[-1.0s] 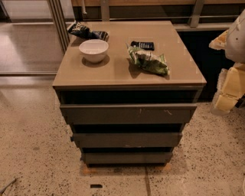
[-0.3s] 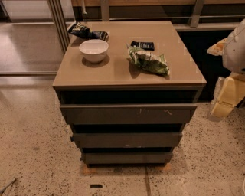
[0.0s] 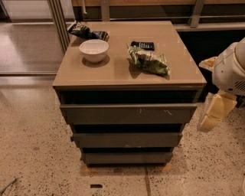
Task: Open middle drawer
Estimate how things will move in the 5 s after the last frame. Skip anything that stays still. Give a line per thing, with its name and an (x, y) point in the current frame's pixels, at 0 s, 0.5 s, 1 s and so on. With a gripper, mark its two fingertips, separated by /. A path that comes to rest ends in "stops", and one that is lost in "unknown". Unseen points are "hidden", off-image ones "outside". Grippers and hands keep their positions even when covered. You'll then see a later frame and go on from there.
robot gripper: (199, 65)/(201, 130) (186, 86)/(186, 143) (173, 109)/(175, 158) (173, 114)/(176, 161) (173, 122)/(178, 170) (170, 131)/(174, 178) (167, 137)/(171, 182) (165, 136)/(168, 181) (163, 136)/(166, 181) (160, 133)/(163, 176) (158, 130)/(160, 172)

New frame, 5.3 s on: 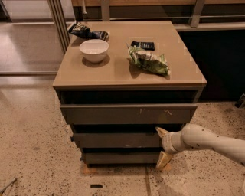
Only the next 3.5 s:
robot gripper: (156, 128)/(158, 169) (153, 126)/(156, 164) (150, 126)/(154, 161) (150, 127)/(153, 162) (149, 128)/(152, 163) (149, 129)/(152, 164) (148, 131)/(152, 167) (148, 136)/(154, 172)

